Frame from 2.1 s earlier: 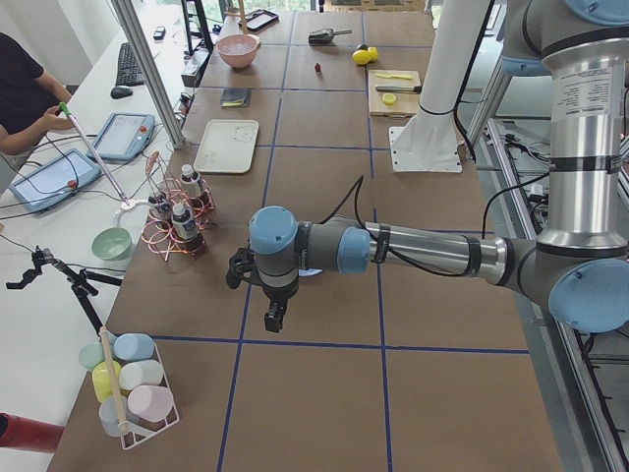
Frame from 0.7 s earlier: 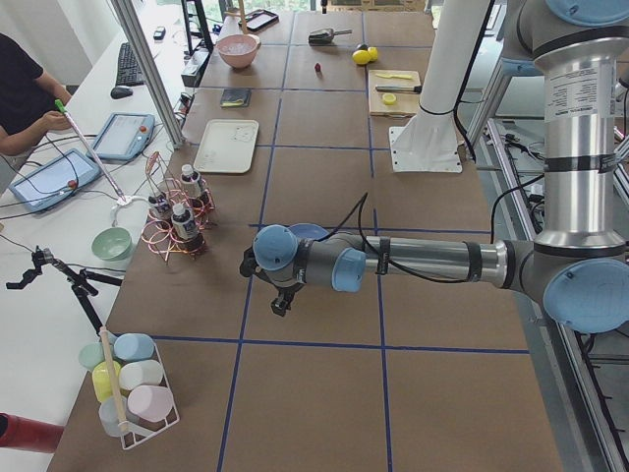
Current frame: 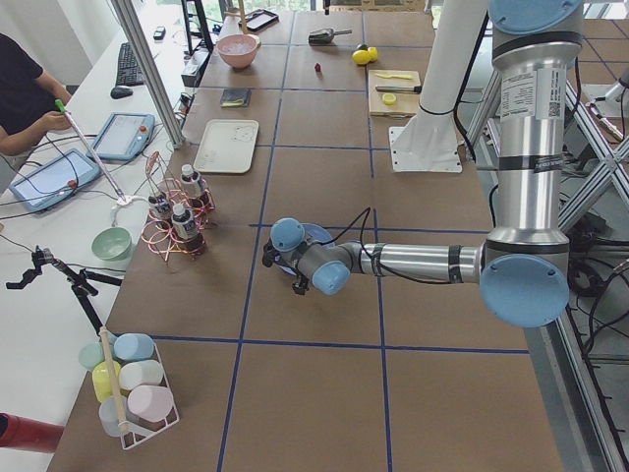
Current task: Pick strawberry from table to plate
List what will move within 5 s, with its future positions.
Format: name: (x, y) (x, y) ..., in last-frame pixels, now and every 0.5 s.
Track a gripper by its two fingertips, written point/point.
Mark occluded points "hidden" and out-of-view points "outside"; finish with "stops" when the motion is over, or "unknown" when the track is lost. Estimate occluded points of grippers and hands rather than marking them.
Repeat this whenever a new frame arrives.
blue plate: (306, 250) (306, 240) (306, 230) (309, 207) (316, 161) (318, 151) (319, 146) stops
robot's left gripper: (306, 289)/(315, 263) (304, 285)/(311, 263) (302, 272)/(304, 266) (298, 228)/(298, 227) (316, 179)/(316, 178) (324, 159)/(324, 158) (324, 158)/(324, 157) (324, 157)/(323, 156) (324, 160)/(324, 158) (325, 159)/(325, 149) (326, 159)/(325, 148)
robot's right gripper: (328, 18)/(326, 13) (327, 18)/(326, 13) (328, 18)/(326, 13) (328, 18)/(326, 14) (327, 18)/(326, 14) (328, 18)/(326, 14) (328, 18)/(326, 14) (328, 18)/(326, 15) (328, 22)/(325, 18) (326, 37)/(324, 31) (325, 63)/(325, 54)

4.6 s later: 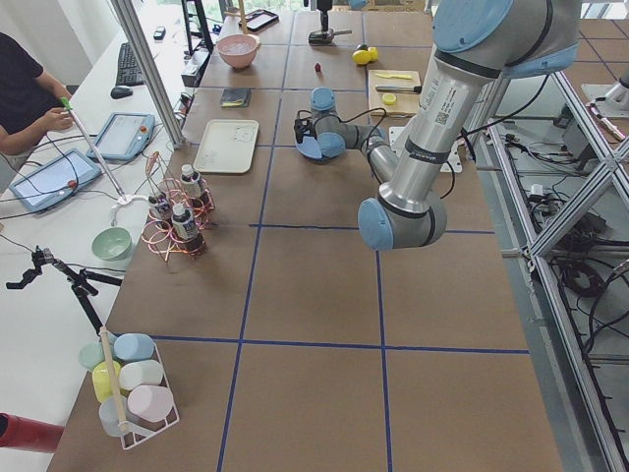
red strawberry: (317, 68) (317, 68) (317, 68) (317, 68) (317, 68) (317, 67) (316, 66) (315, 65) (314, 70) (313, 89) hidden
robot's right gripper: (326, 40)/(324, 34) (325, 64)/(325, 56) (323, 74)/(323, 65) (322, 75)/(322, 67) (320, 74)/(321, 67) (320, 74)/(320, 68) (319, 74)/(319, 68) (318, 74)/(319, 69) (313, 69)/(314, 66) (312, 95)/(314, 93) (320, 122)/(322, 119)

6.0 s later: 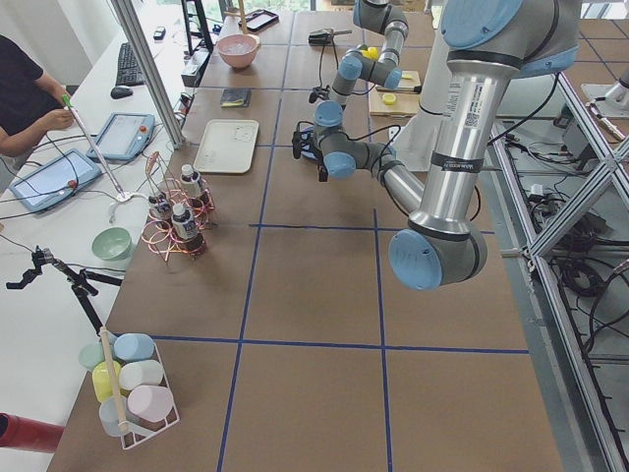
robot's left gripper: (322, 180)/(322, 158) (322, 179)/(322, 157) (322, 179)/(322, 157) (322, 178)/(322, 156) (322, 180)/(322, 157) (306, 211)/(310, 188) (285, 264)/(299, 241) (272, 309)/(291, 283) (284, 318)/(299, 288) (281, 309)/(295, 279) (280, 313)/(295, 282)
robot's right gripper: (321, 142)/(323, 138) (319, 145)/(321, 141) (319, 146)/(321, 142) (319, 147)/(322, 140) (318, 138)/(323, 127) (321, 89)/(323, 79) (319, 42)/(317, 32) (320, 13)/(316, 5) stops

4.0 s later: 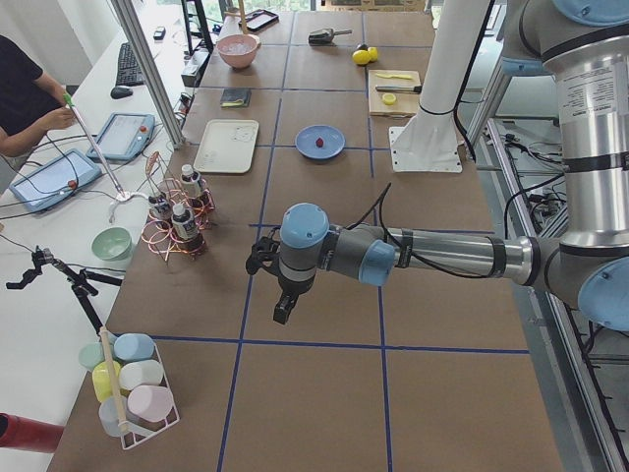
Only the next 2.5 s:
robot's left gripper: (284, 318)/(299, 288) (281, 310)/(296, 279) (279, 312)/(294, 282) (295, 325)/(304, 292) stops

